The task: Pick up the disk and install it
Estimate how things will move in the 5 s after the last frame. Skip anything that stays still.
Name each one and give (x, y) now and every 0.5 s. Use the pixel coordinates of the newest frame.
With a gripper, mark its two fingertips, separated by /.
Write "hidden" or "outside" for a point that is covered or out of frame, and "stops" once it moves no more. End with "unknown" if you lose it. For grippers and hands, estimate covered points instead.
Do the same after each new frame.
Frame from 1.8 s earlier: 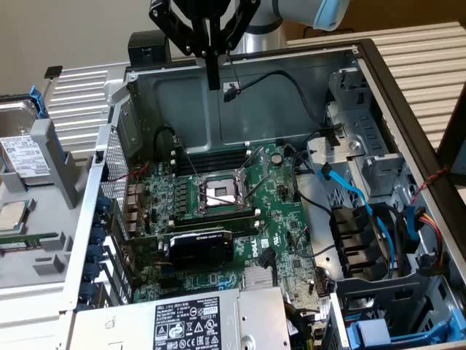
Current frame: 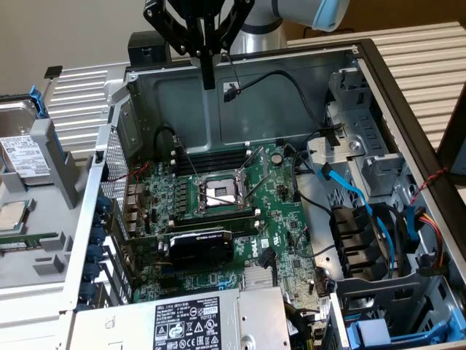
black robot gripper: (207, 89)/(213, 88) (194, 89)/(200, 88) (180, 89)/(185, 88) (165, 89)/(170, 88) (154, 85)/(160, 84) (141, 83)/(147, 82) (125, 84)/(131, 83) (108, 85)/(114, 84) (96, 81)/(102, 81) (85, 78)/(91, 78) (74, 75)/(80, 74)

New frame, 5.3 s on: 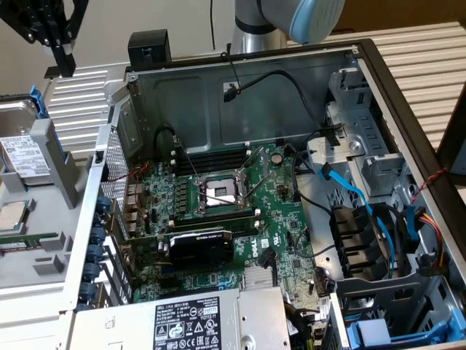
black robot gripper: (64, 76)/(70, 75) (57, 71)/(63, 70) (47, 67)/(53, 67) (34, 66)/(40, 65) (20, 67)/(25, 66) (6, 69)/(9, 68) outside outside outside outside outside

